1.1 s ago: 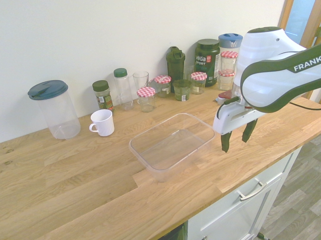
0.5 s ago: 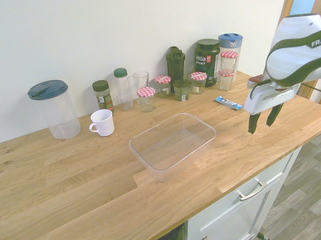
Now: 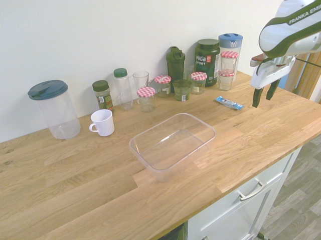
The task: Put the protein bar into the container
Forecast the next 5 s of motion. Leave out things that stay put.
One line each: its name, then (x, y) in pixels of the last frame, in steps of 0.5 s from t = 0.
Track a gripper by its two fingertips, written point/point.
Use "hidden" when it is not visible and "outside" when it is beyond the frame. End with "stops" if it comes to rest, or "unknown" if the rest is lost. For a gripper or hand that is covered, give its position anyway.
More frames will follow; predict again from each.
blue protein bar: (229, 103) (229, 103) (229, 103) (229, 103) (229, 103) (229, 103) (230, 103) (230, 97) (226, 90) (211, 97) (198, 109)
robot gripper: (255, 107)/(268, 100) (241, 106)/(252, 98) (234, 106)/(245, 97) (230, 105)/(241, 97) (228, 105)/(237, 98) (229, 106)/(236, 101) (229, 107)/(234, 103) (229, 101)/(233, 98) (225, 94)/(230, 91) (211, 100)/(216, 97) (197, 113)/(202, 109)

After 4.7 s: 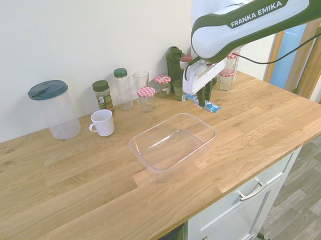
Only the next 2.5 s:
blue protein bar: (203, 103) (193, 115) (184, 127) (176, 137) (174, 141) (175, 142)
robot gripper: (202, 106)/(207, 103) (192, 118)/(197, 114) (182, 130)/(187, 126) (174, 140)/(178, 136) (172, 144)/(176, 140) (169, 145)/(177, 136)

